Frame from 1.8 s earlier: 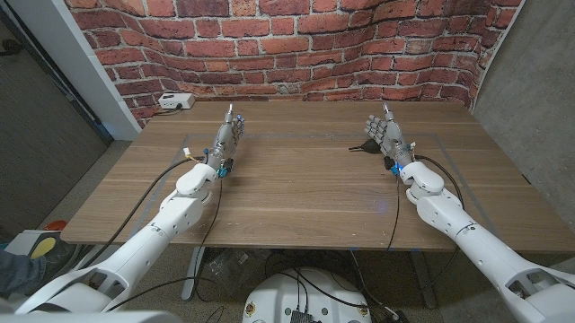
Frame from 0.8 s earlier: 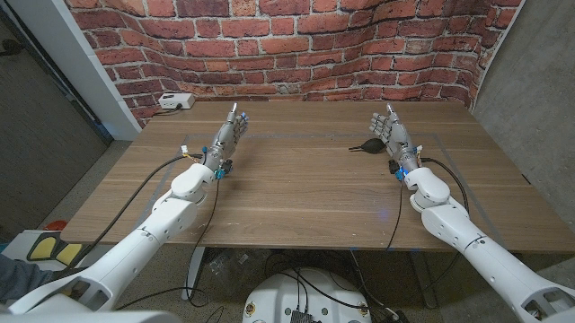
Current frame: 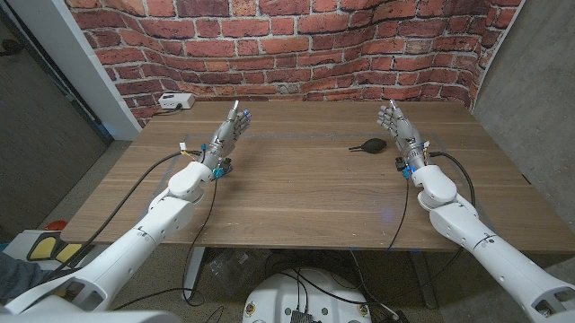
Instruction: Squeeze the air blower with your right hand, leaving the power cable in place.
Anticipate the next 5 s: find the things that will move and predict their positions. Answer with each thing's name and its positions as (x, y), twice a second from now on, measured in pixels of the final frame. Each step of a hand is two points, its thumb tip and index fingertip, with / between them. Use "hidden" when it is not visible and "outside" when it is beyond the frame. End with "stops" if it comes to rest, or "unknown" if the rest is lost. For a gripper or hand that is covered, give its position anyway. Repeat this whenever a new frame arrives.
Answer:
right robot hand: (392, 100)/(382, 108) (390, 100)/(385, 104) (385, 103)/(385, 103) (380, 106)/(385, 102) (375, 111)/(385, 102) (371, 116)/(384, 104) (370, 120)/(381, 107) (369, 124)/(379, 110) (368, 129)/(377, 114) (369, 135)/(376, 118) (368, 141)/(378, 124)

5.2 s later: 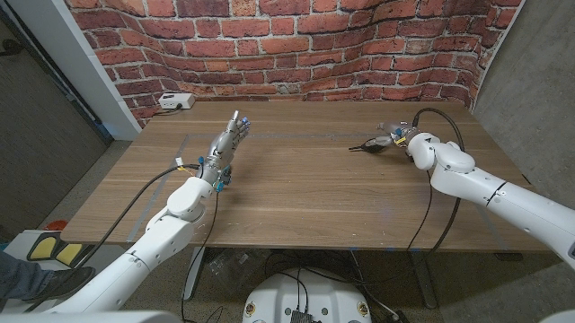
black rubber air blower: (372, 146) (372, 146) (372, 146) (372, 146) (372, 146) (371, 146) (370, 146) (370, 142) (371, 134) (372, 127) (372, 124)
right robot hand: (367, 144)/(378, 126) (367, 148)/(377, 128) (368, 151)/(376, 131) (369, 153)/(374, 133) (370, 154)/(374, 134) (370, 154)/(374, 135) (369, 152)/(373, 135) (369, 148)/(373, 132) (370, 140)/(374, 125) (370, 133)/(375, 118) (372, 129)/(375, 117)

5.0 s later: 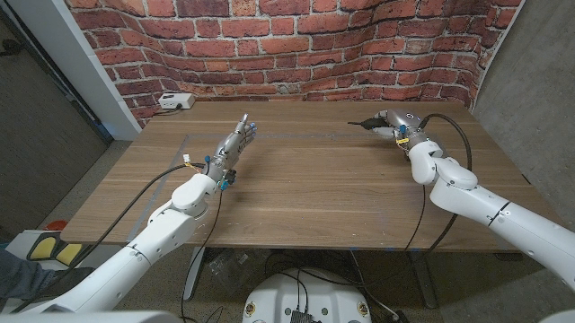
black rubber air blower: (372, 124) (371, 122) (371, 120) (371, 120) (370, 120) (370, 120) (370, 121) (369, 121) (369, 127) (368, 132) (369, 136)
right robot hand: (372, 129)/(375, 117) (371, 127)/(375, 115) (371, 124)/(376, 114) (371, 124)/(376, 113) (371, 125)/(374, 113) (370, 126)/(373, 113) (370, 128)/(372, 113) (369, 129)/(372, 113) (369, 134)/(373, 118) (368, 139)/(374, 123) (367, 145)/(376, 127)

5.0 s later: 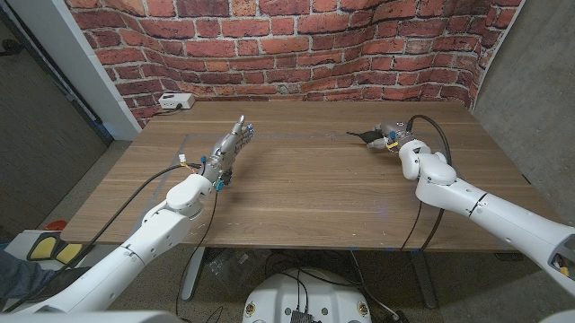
left robot hand: (243, 116)/(250, 125) (243, 116)/(250, 125) (243, 118)/(251, 127) (243, 118)/(251, 128) (243, 119)/(250, 129) (244, 119)/(251, 128) (245, 118)/(252, 128) (247, 117)/(254, 127) (249, 115)/(256, 125) (253, 114)/(261, 124) (256, 110)/(263, 120)
right robot hand: (367, 145)/(376, 127) (368, 148)/(375, 130) (368, 151)/(376, 132) (369, 152)/(376, 133) (369, 153)/(376, 134) (367, 144)/(375, 127) (365, 133)/(373, 120) (363, 122)/(372, 112) (364, 112)/(372, 108) (369, 106)/(374, 106) (379, 102)/(375, 108)

